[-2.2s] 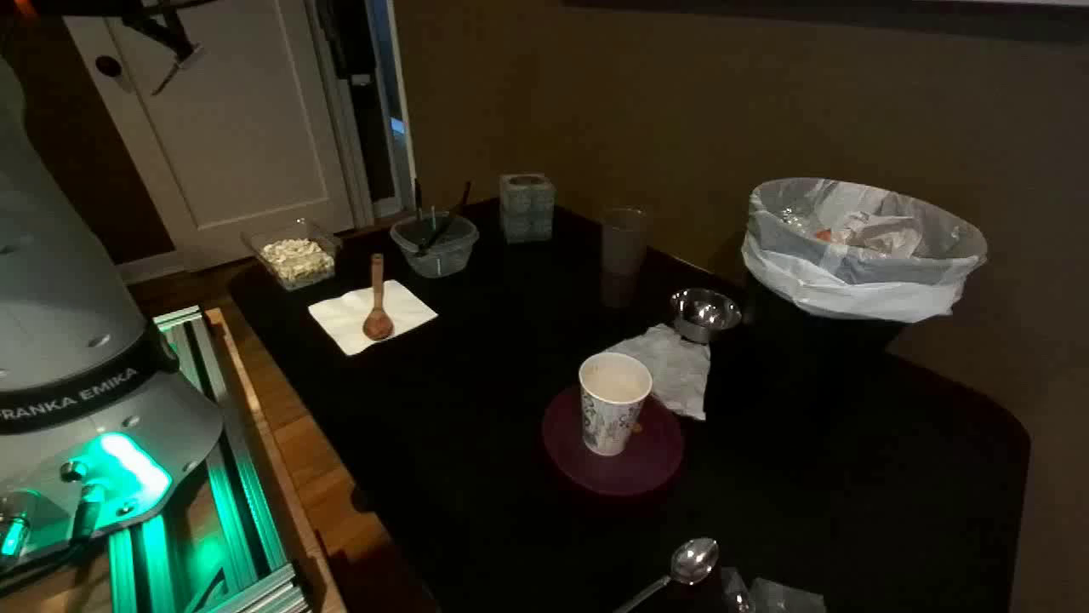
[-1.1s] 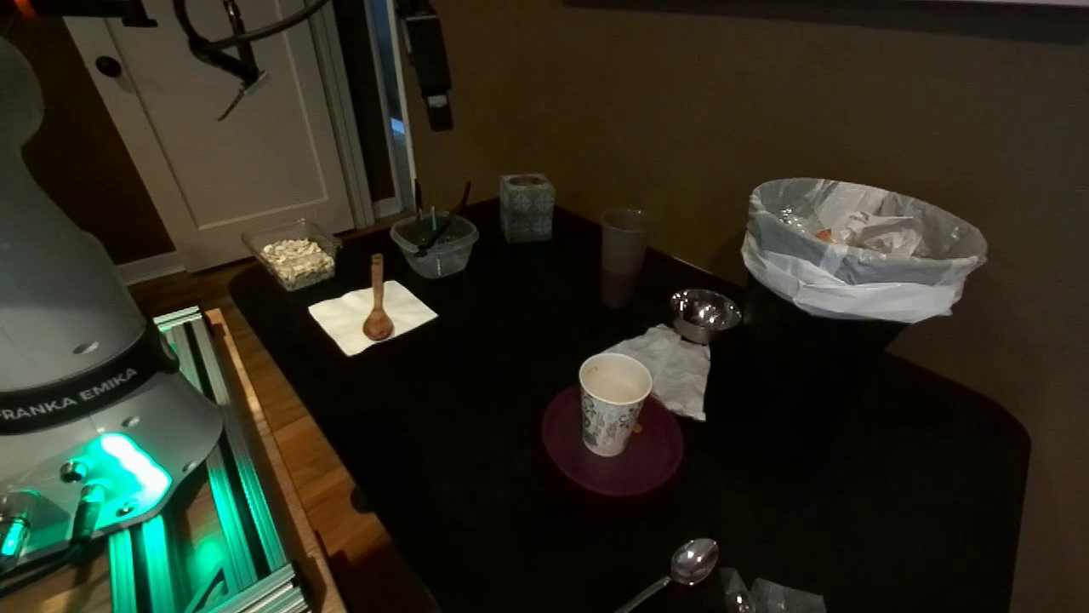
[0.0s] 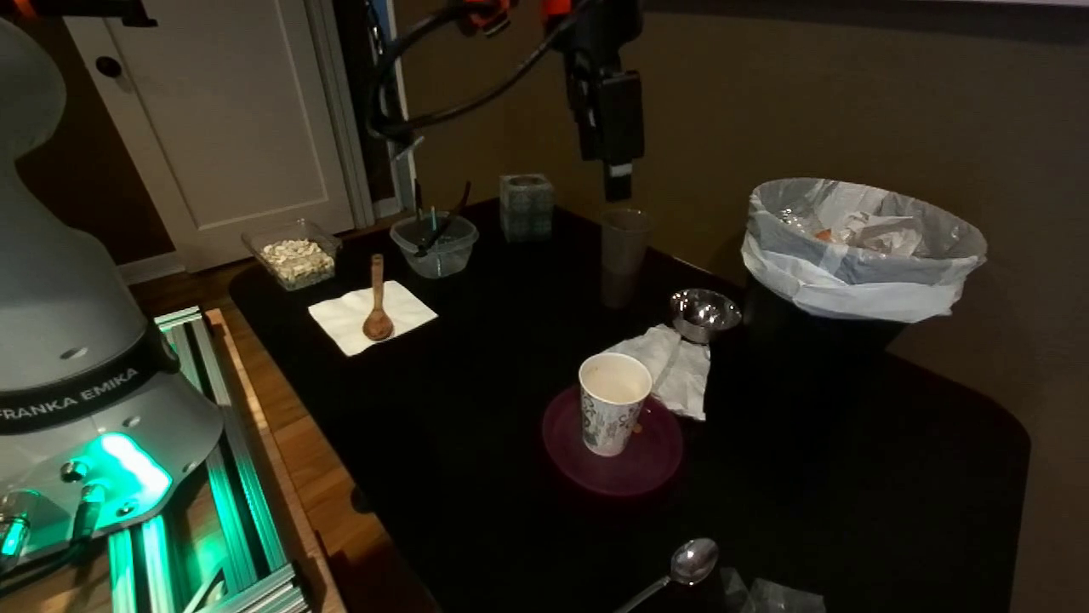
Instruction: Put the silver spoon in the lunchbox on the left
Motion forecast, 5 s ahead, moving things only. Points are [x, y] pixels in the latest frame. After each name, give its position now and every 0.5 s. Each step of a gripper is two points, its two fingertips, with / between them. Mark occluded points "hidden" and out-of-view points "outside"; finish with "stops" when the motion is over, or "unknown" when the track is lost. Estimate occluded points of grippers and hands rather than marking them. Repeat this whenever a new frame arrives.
silver spoon: [667, 579] [667, 579] [667, 579] [667, 579] [667, 579] [667, 579] [667, 579] hidden hidden hidden [674, 522]
gripper: [618, 198]/[592, 161] [696, 323]/[642, 267] [671, 430]/[618, 360] [648, 439]/[594, 373] [626, 518]/[581, 445] [644, 524]/[593, 456] [697, 573]/[637, 502] outside/[644, 547] [688, 607]/[663, 574] [686, 598]/[681, 590] [698, 516]/[692, 508]

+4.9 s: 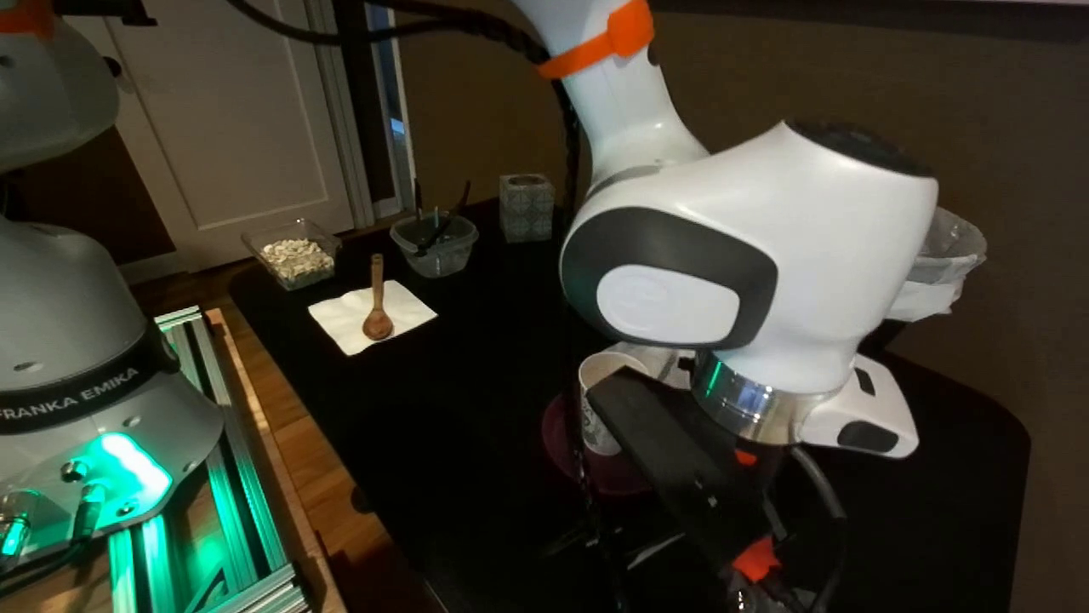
silver spoon: [681, 538] [630, 417] [613, 373] [576, 319] [523, 254] [491, 209] [435, 142] [408, 122] [401, 129] [394, 136] [408, 167]
gripper: [698, 532]/[692, 524] [649, 406]/[643, 400] [623, 375]/[617, 370] [592, 273]/[586, 271] [513, 207]/[507, 206] [503, 190]/[497, 190] [430, 105]/[425, 106] [410, 101]/[405, 101] [397, 115]/[393, 115] [392, 117]/[387, 118] [413, 151]/[409, 152]

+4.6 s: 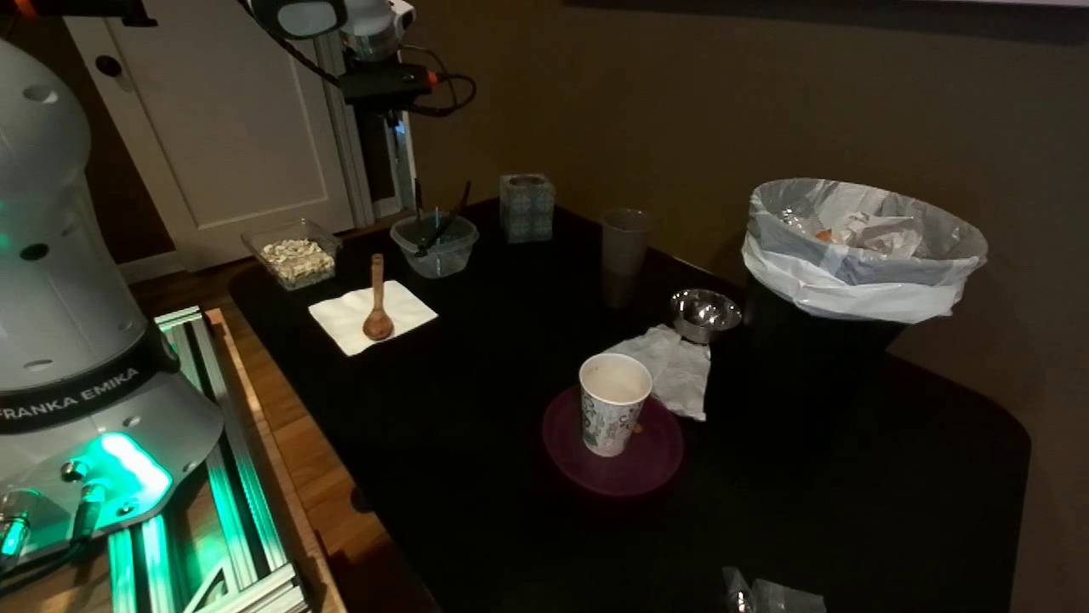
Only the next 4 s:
silver spoon: [393, 138] [412, 175] [415, 179] [416, 182] [418, 191] [423, 215] [429, 232] [428, 238] [427, 243]
gripper: [395, 122]/[391, 122] [415, 156]/[411, 157] [423, 150]/[419, 151] [424, 147]/[420, 147] [426, 157]/[422, 158] [436, 177]/[433, 177] [444, 190]/[440, 190] [438, 201]/[433, 201] [444, 194]/[415, 193]

